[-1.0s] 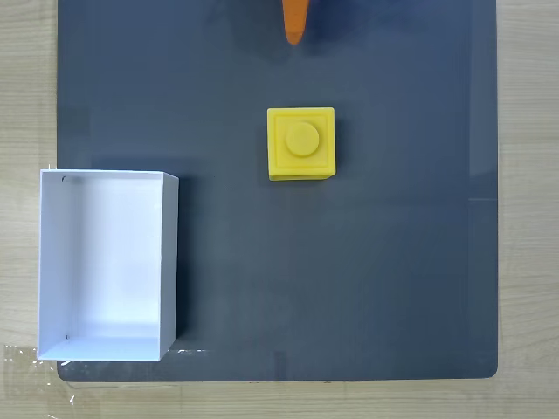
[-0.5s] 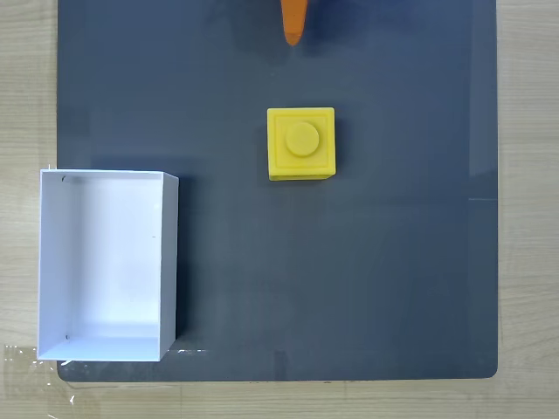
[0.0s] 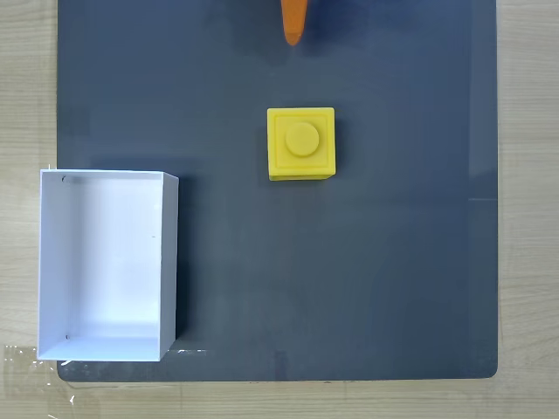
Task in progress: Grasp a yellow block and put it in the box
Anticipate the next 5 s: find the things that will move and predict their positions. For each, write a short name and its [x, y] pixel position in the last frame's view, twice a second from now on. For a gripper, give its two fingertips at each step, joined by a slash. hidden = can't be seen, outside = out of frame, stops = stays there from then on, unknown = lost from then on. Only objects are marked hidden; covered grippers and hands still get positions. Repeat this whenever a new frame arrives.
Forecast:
yellow block: [301, 144] [301, 144] [301, 144] [301, 144] [301, 144] [301, 144] [301, 144] [301, 144] [301, 144] [301, 148] [297, 169]
gripper: [291, 48]/[291, 49] [291, 48]/[291, 49] [291, 48]/[291, 49] [291, 48]/[291, 49] [290, 48]/[290, 49] [266, 80]/[266, 81] [269, 32]/[269, 34] [306, 26]/[313, 42] [287, 59]/[310, 145] [293, 115]/[315, 186] [294, 121]/[310, 173]

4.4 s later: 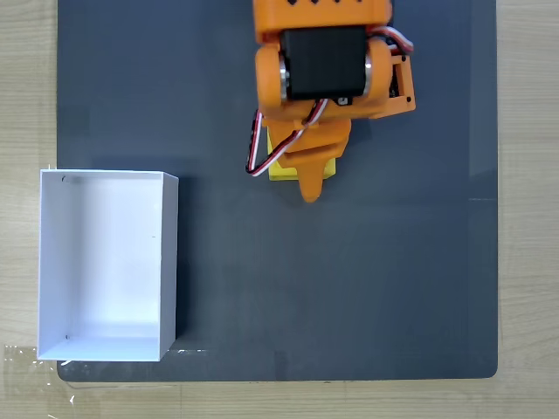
yellow block: [301, 144] [298, 165] [294, 186] [247, 218] [25, 289] [90, 290] stops
gripper: [289, 111]/[310, 185] [294, 120]/[313, 179] [294, 123]/[310, 174] [240, 205]/[252, 273] [31, 262]/outside [84, 260]/[57, 319] [136, 154]/[116, 222] outside [274, 47]/[274, 48] [277, 51]/[277, 51] [277, 51]/[277, 51]

